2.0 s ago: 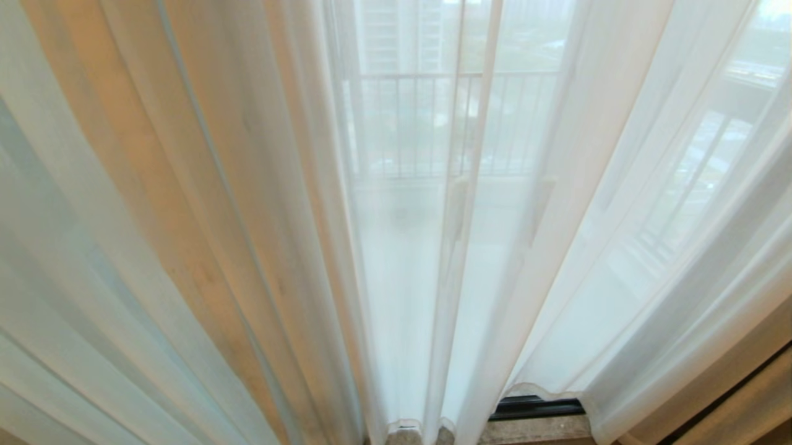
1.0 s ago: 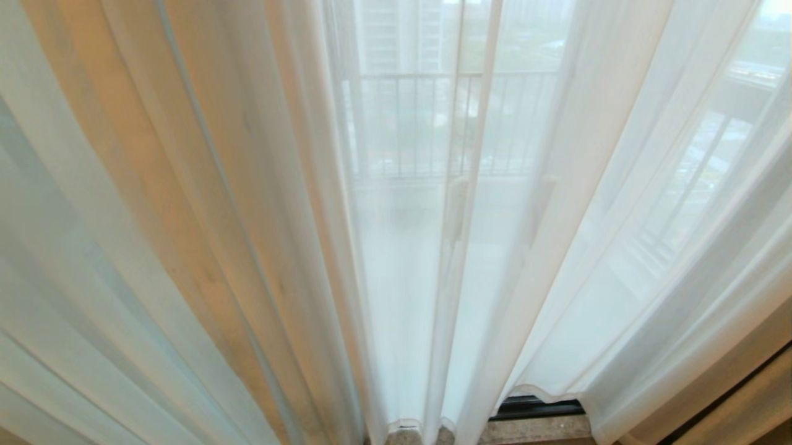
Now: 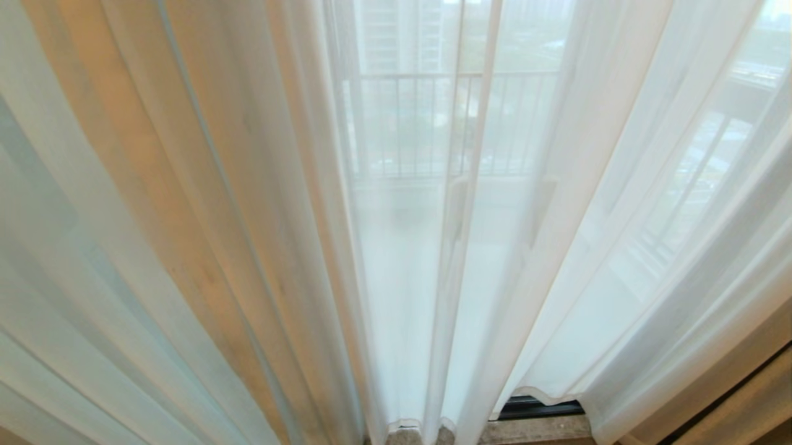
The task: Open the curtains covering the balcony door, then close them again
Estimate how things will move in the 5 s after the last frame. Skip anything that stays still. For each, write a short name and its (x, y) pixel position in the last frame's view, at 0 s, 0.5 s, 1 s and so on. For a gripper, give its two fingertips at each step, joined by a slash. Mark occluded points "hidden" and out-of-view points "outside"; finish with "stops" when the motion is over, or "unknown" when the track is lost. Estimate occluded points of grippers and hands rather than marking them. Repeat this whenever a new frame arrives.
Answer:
left gripper: outside outside outside outside outside outside outside outside (48, 352)/(51, 367) (81, 241)/(105, 255) (91, 227)/(147, 244)

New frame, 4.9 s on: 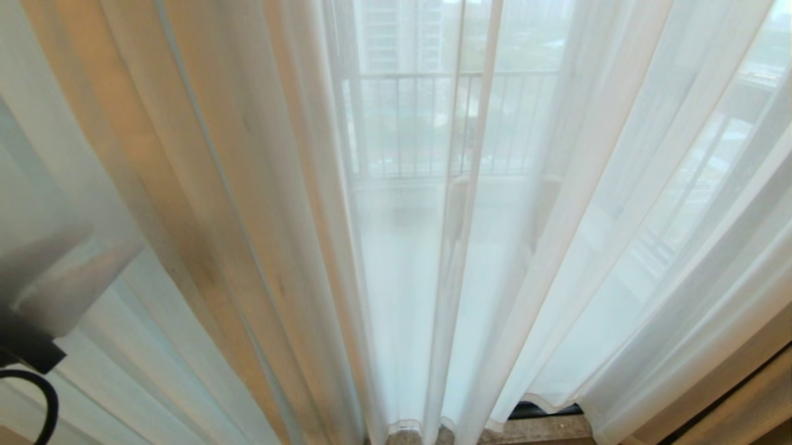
left gripper: (90, 230)/(141, 246) (94, 217)/(162, 240) (96, 195)/(172, 215) (109, 175)/(191, 188) (117, 151)/(207, 155) (120, 140)/(212, 146) (115, 128)/(211, 136) (132, 125)/(194, 132) (158, 125)/(171, 129) (152, 119)/(160, 122) (128, 110)/(136, 114)

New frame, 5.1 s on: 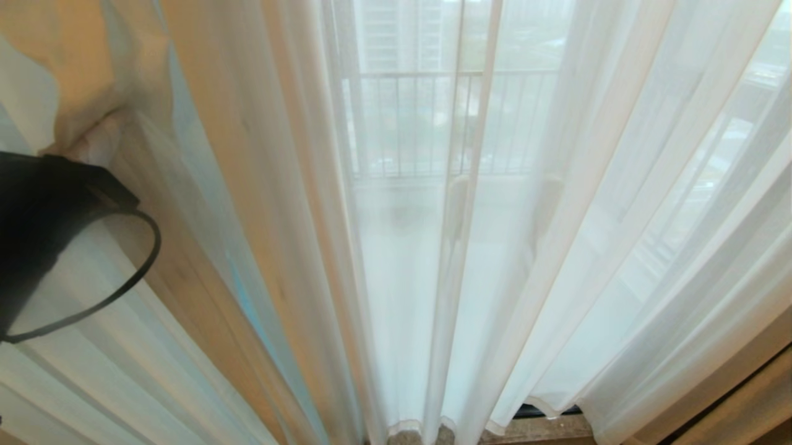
left gripper: (121, 108)/(129, 111) (90, 104)/(98, 107) (59, 100)/(66, 104) (24, 106)/(32, 109) (16, 115)/(23, 119) (12, 124)/(19, 128) (11, 132)/(18, 137) (10, 141)/(18, 145) stops

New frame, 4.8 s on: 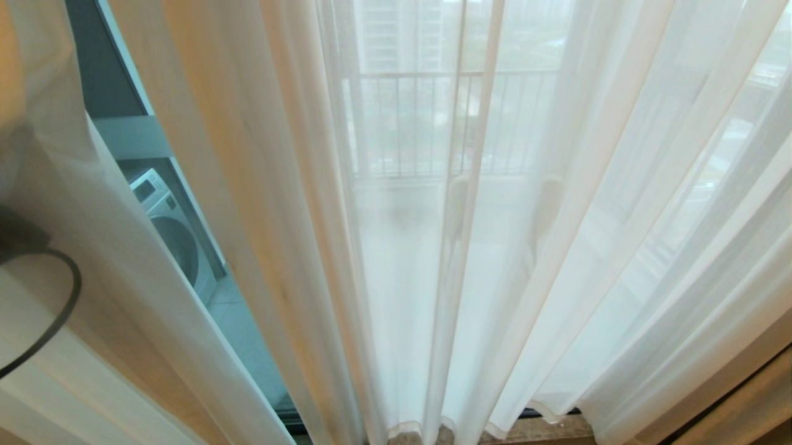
white sheer curtain: (88, 279) (89, 279) (89, 279) (90, 279) (108, 266) (125, 253) (141, 243) (156, 236) (176, 229) (198, 224) (214, 221)
wide white sheer curtain: (460, 208) (460, 208) (460, 208) (463, 208) (504, 209) (545, 211) (589, 217) (626, 225) (663, 239) (693, 266) (711, 297)
left gripper: (11, 143)/(19, 148) (18, 141)/(26, 145) (24, 138)/(31, 143) (24, 138)/(31, 143) (26, 137)/(34, 142) (28, 136)/(36, 141) (25, 139)/(33, 144) (20, 123)/(28, 128) (13, 105)/(20, 110) (6, 88)/(14, 93) (2, 78)/(9, 83)

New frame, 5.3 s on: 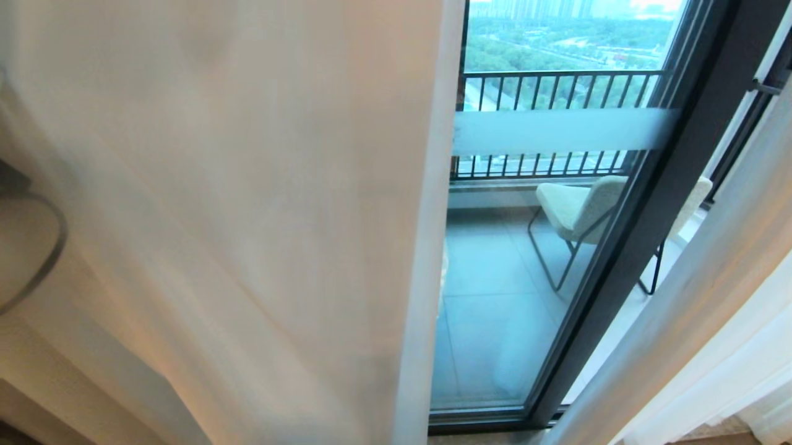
white sheer curtain: (223, 219) (234, 218) (219, 219) (208, 220) (212, 221) (215, 220) (209, 221) (203, 222) (193, 223) (171, 227) (144, 234)
wide white sheer curtain: (718, 311) (725, 337) stops
left gripper: (0, 72)/(5, 77) (0, 74)/(6, 79) (9, 80)/(16, 85) (15, 83)/(23, 88) (13, 84)/(20, 89) (11, 88)/(19, 93) outside outside outside outside outside

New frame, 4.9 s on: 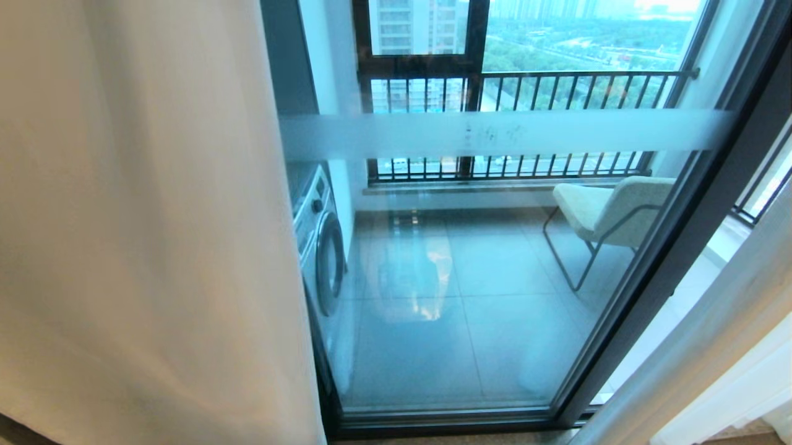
white sheer curtain: (147, 232) (124, 242) (108, 252) (95, 261) (88, 274) (82, 286) (81, 288) (81, 290) (78, 299) (75, 314) (71, 330)

